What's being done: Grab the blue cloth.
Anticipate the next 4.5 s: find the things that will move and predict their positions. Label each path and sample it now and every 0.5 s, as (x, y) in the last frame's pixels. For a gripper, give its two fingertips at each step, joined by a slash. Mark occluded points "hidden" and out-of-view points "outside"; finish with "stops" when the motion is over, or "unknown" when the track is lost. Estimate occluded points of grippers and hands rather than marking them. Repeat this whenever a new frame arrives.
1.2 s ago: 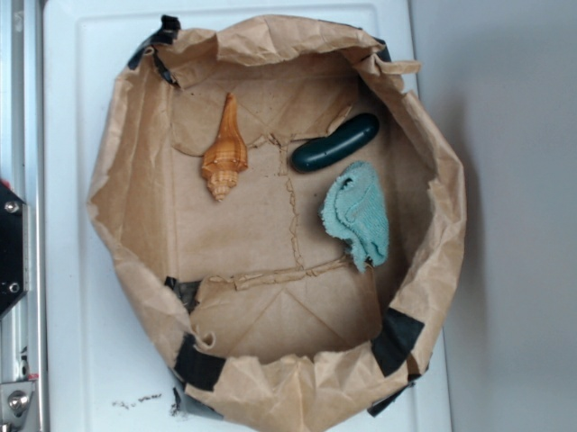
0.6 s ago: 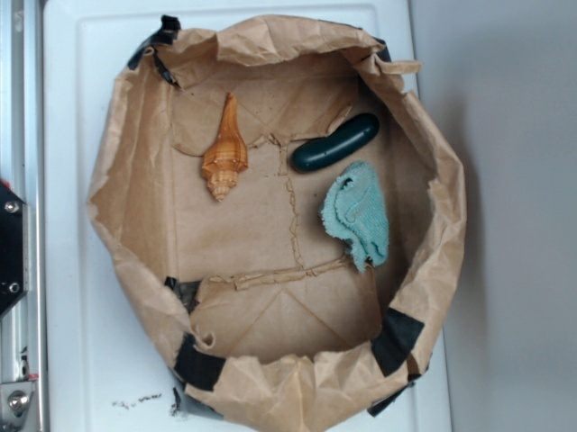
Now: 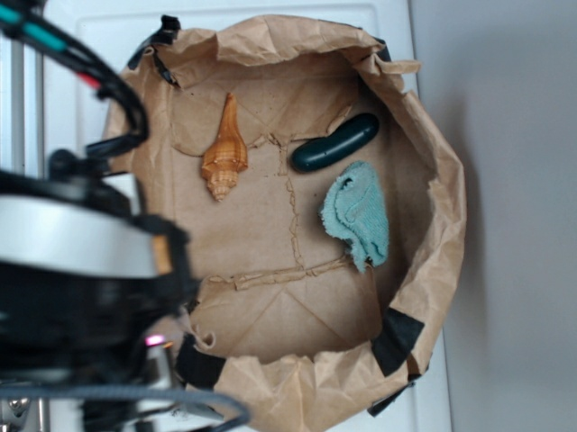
light blue cloth: (357, 214) (357, 214) (357, 214) (357, 214) (357, 214) hidden hidden (357, 215) (360, 218) (311, 222)
robot's right gripper: (151, 253)/(164, 380) (252, 231)/(281, 332) (252, 228)/(281, 329) (308, 199)/(336, 286) (306, 212)/(342, 287) (310, 235)/(364, 297) (325, 229)/(389, 283) (332, 204)/(396, 250) (348, 221)/(377, 243) (338, 227)/(355, 247)

